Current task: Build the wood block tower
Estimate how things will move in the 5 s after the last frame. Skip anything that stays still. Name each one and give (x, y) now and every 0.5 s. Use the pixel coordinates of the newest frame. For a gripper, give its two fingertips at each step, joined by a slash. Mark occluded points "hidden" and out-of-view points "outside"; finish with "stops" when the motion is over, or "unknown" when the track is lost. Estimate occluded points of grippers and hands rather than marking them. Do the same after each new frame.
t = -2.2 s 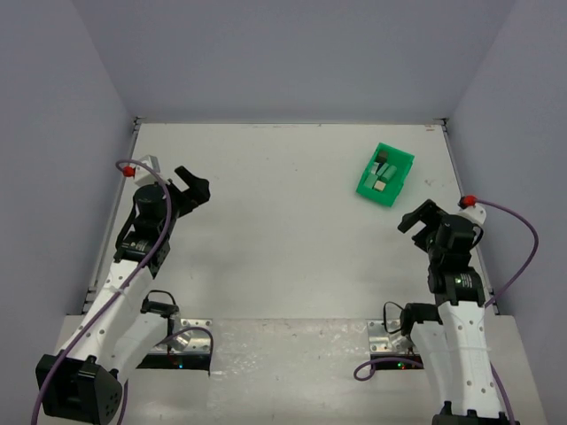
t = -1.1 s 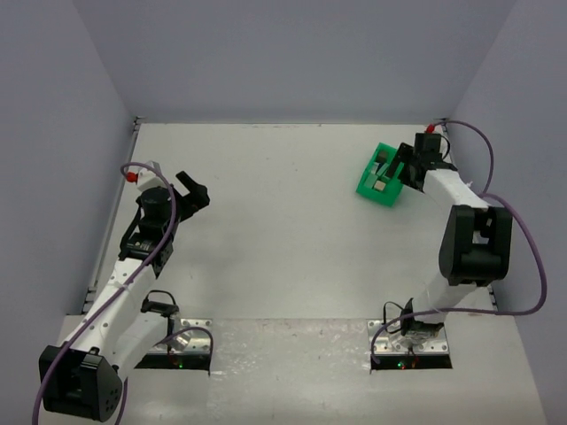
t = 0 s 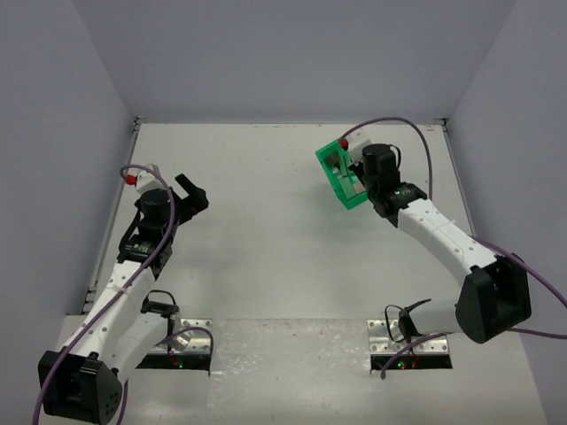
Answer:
green plastic bin: (346, 173) (370, 197) (371, 198) (368, 205) (365, 212) (362, 207) (355, 196) (354, 182) (363, 175) (370, 175) (380, 168)
green cylinder block: (351, 165) hidden hidden hidden (300, 206) (282, 205) (264, 206) (247, 207) (236, 208) (227, 208) (221, 209)
thick green rectangular block: (347, 188) hidden hidden hidden (312, 232) (307, 236) stops
light wooden cube: (359, 188) hidden hidden hidden (302, 258) (297, 259) stops
dark brown cube: (332, 159) hidden hidden hidden hidden hidden hidden (307, 219) stops
flat green block: (343, 166) hidden hidden hidden hidden hidden hidden (324, 212) stops
red and white toy road sign: (337, 172) hidden hidden hidden hidden (321, 250) (321, 259) (321, 267) stops
robot's left gripper: (175, 204)/(202, 191) (173, 203)/(200, 190) (173, 204)/(200, 191) (172, 206)/(199, 193) (172, 206)/(199, 192) (174, 208)/(201, 194) (174, 208)/(201, 194) (179, 207)/(206, 195) (193, 211)/(219, 200) (198, 213)/(223, 203) (207, 208)/(232, 200)
robot's right gripper: (374, 169)/(376, 168) (381, 194)/(382, 192) (381, 190)/(382, 188) (360, 191)/(360, 190) (343, 204)/(342, 202) (344, 206)/(343, 204) (340, 187)/(341, 185) (378, 159)/(381, 158) (375, 158)/(377, 157) (387, 161)/(389, 161) (398, 154)/(400, 154)

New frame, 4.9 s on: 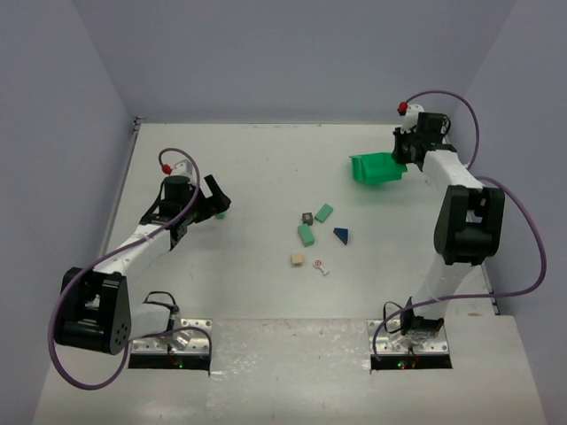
green plastic bin: (378, 168) (385, 175) stops
green cylinder block: (221, 209) (213, 209) (213, 209) (217, 209) (223, 209) (228, 208) (231, 208) (234, 208) (238, 208) (244, 207) (252, 207)
thick green rectangular block: (306, 235) (306, 235) (306, 235) (306, 235) (306, 235) (305, 234) (304, 233) (291, 226) (274, 228) (269, 257) (268, 256)
robot's left gripper: (204, 209)/(230, 201) (224, 206)/(246, 206) (206, 207)/(232, 201) (198, 212)/(226, 205) (207, 207)/(234, 201) (204, 208)/(230, 202) (203, 207)/(230, 201) (202, 208)/(229, 202) (200, 208)/(227, 201) stops
robot's right gripper: (396, 155)/(398, 155) (390, 159)/(417, 159) (386, 154)/(413, 153) (379, 150)/(406, 148) (307, 198)/(332, 184) (302, 246)/(321, 233) (303, 235)/(308, 232) (295, 229)/(298, 224) (276, 228)/(278, 222) (270, 261)/(272, 254) (268, 261)/(270, 255)

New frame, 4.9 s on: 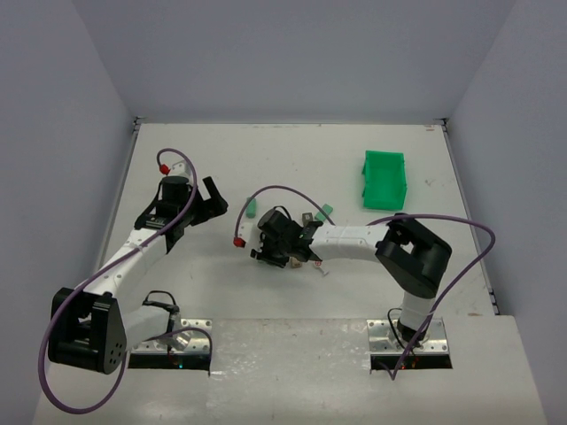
green cylinder block: (251, 207) (259, 207) (266, 206) (273, 206) (283, 206) (292, 205) (301, 205) (310, 205) stops
robot's left gripper: (199, 212)/(226, 204) (200, 212)/(227, 205) (222, 210)/(248, 209) (225, 207)/(251, 209) (222, 207)/(248, 208) (220, 207)/(247, 207) (215, 209)/(242, 206) (210, 208)/(238, 203) (203, 212)/(231, 206) (198, 214)/(227, 207) (197, 217)/(226, 209)
robot's right gripper: (268, 261)/(270, 255) (266, 266)/(276, 242) (281, 251)/(304, 231) (284, 257)/(311, 245) (295, 260)/(305, 257) (295, 258)/(301, 255) (271, 249)/(275, 243) (264, 252)/(265, 245) stops

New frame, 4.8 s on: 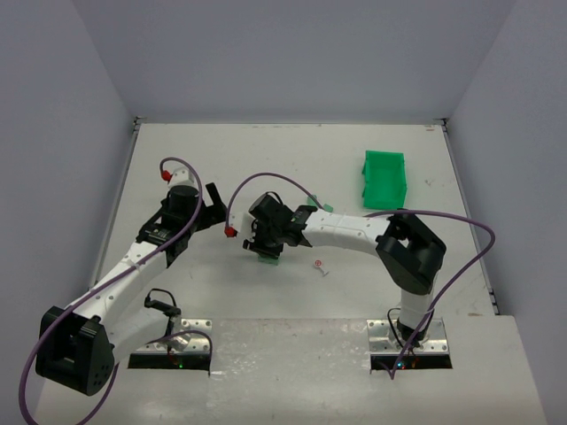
robot's right gripper: (262, 255)/(264, 248) (263, 256)/(264, 249) (263, 257)/(265, 248) (263, 257)/(265, 248) (262, 259)/(266, 247) (256, 252)/(269, 223) (295, 208)/(321, 196) (298, 224)/(320, 219) (305, 222)/(312, 220) (297, 227)/(302, 222) (285, 259)/(287, 252)

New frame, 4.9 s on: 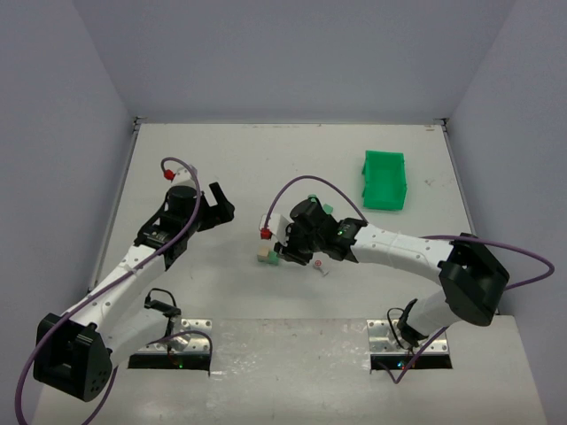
robot's left gripper: (205, 213)/(232, 207) (204, 212)/(232, 206) (204, 212)/(232, 206) (204, 212)/(232, 206) (205, 212)/(233, 206) (205, 212)/(233, 206) (206, 213)/(233, 207) (210, 216)/(237, 210) (213, 244)/(239, 237) (216, 253)/(242, 246) (221, 254)/(247, 248)
robot's right gripper: (286, 258)/(288, 251) (279, 260)/(281, 253) (279, 260)/(281, 253) (280, 260)/(281, 254) (277, 258)/(279, 251) (278, 259)/(280, 252) (277, 262)/(280, 249) (275, 268)/(283, 240) (290, 261)/(307, 236) (286, 256)/(305, 234) (284, 257)/(303, 234)

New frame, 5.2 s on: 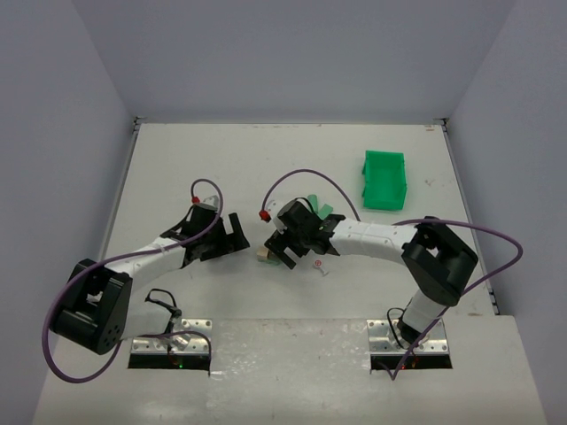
robot's right gripper: (284, 258)/(303, 236) (281, 257)/(301, 235) (283, 257)/(302, 235) (285, 253)/(305, 232) (283, 251)/(303, 230) (287, 248)/(310, 230) (294, 247)/(319, 232) (289, 255)/(314, 239) (284, 256)/(308, 241) stops

